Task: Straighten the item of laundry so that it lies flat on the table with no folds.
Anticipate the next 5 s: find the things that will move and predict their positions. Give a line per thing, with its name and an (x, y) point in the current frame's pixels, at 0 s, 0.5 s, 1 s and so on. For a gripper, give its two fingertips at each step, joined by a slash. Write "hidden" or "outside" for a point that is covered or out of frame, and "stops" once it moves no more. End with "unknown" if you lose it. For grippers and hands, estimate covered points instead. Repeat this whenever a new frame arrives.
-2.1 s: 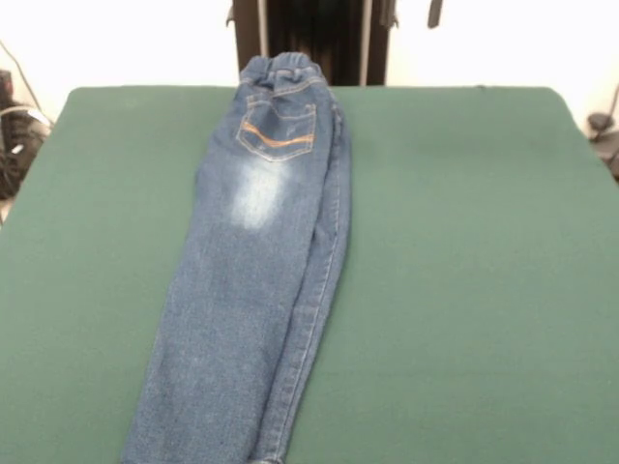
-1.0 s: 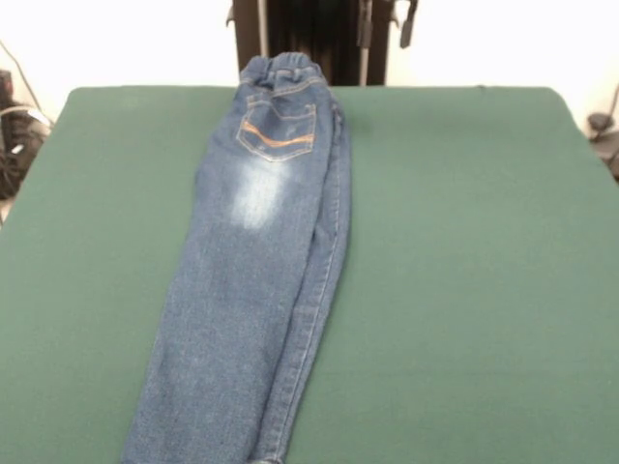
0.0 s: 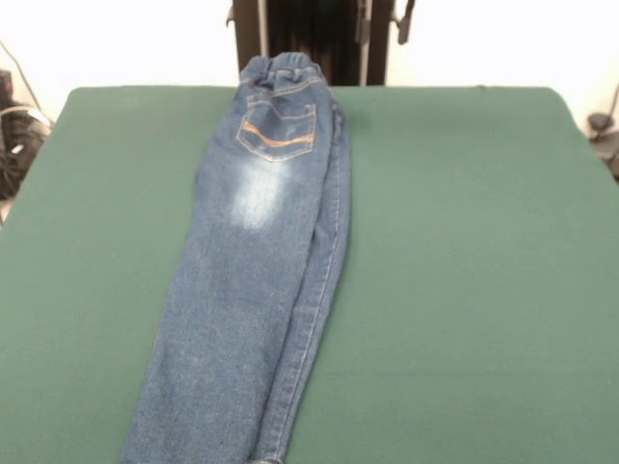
gripper: (401, 43)/(371, 43) (401, 42)/(371, 42) (401, 42)/(371, 42) (400, 41)/(370, 41) (396, 38)/(365, 37) (382, 31)/(349, 29) (377, 28)/(344, 27) (370, 33)/(337, 32) (369, 34)/(336, 33) (352, 41)/(318, 40) (330, 58)/(296, 56)

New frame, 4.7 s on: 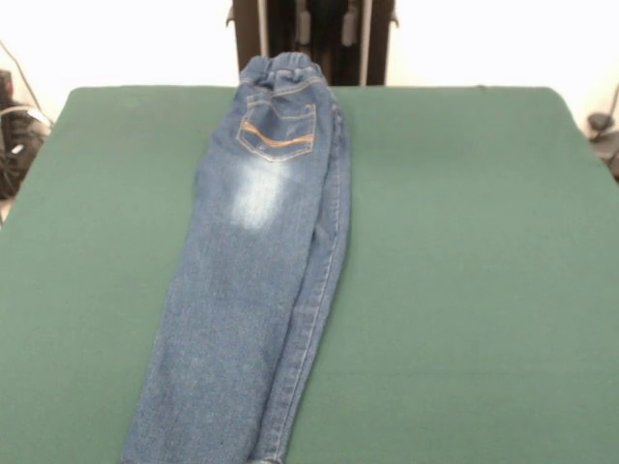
gripper: (348, 43)/(314, 42) (328, 59)/(294, 58) (330, 69)/(297, 69) (332, 70)/(299, 72) (326, 68)/(293, 69) (316, 62)/(283, 64) (303, 60)/(270, 62) (291, 67)/(256, 68) (287, 89)/(254, 91) (293, 105)/(260, 108) (290, 106)/(257, 110)

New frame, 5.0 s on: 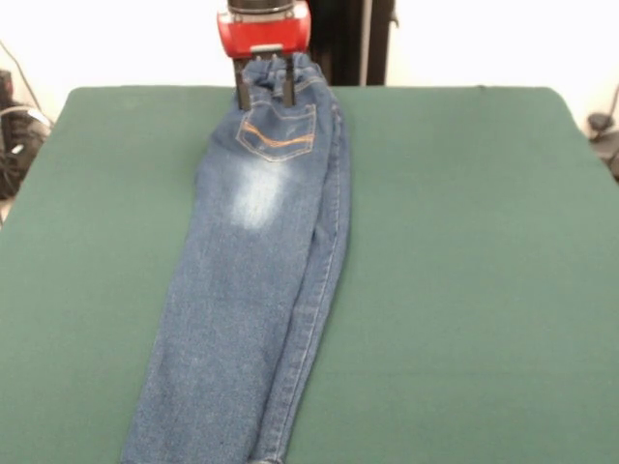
gripper: (291, 106)/(258, 110) (277, 103)/(244, 105) (275, 106)/(242, 109) (286, 124)/(254, 128) (290, 132)/(258, 136) (278, 131)/(246, 135) (258, 121)/(224, 123) (242, 113)/(208, 113) (232, 106)/(200, 106) (237, 103)/(207, 104) (246, 99)/(217, 102)

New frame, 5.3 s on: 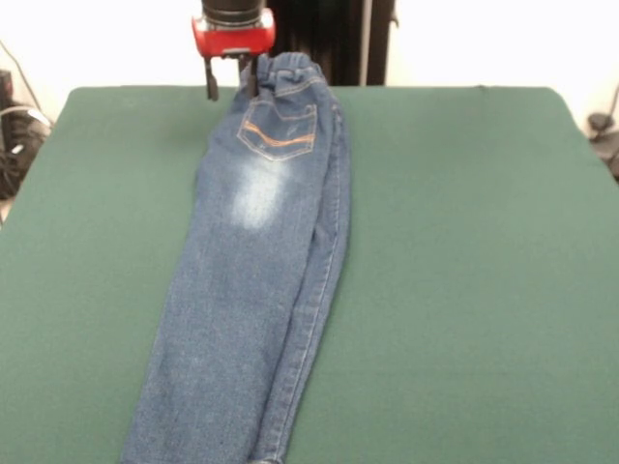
gripper: (252, 97)/(223, 100) (272, 112)/(243, 115) (267, 120)/(253, 122) (258, 121)/(258, 121) (258, 116)/(258, 116) (261, 102)/(261, 102) (262, 90)/(262, 90) (252, 76)/(252, 76) (238, 72)/(238, 72) (230, 65)/(230, 65) (237, 55)/(237, 55)

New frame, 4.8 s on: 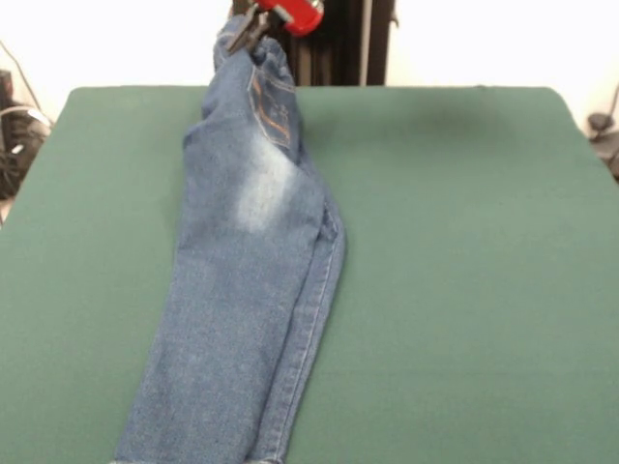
gripper: (234, 58)/(234, 58) (239, 52)/(239, 52) (210, 75)/(208, 74) (226, 100)/(198, 87) (251, 101)/(223, 89) (259, 98)/(229, 86) (268, 116)/(240, 109) (278, 131)/(249, 126) (267, 130)/(267, 130) (268, 130)/(268, 130) (277, 121)/(277, 121)

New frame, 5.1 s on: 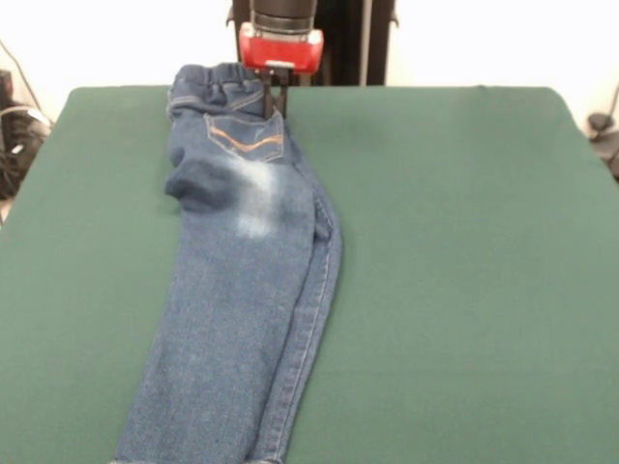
gripper: (277, 122)/(277, 122) (283, 114)/(283, 114) (277, 106)/(277, 106) (264, 97)/(264, 97) (272, 91)/(272, 91) (278, 86)/(278, 86) (277, 79)/(277, 79) (267, 81)/(267, 81) (244, 78)/(244, 78) (217, 79)/(217, 79) (202, 81)/(202, 81)

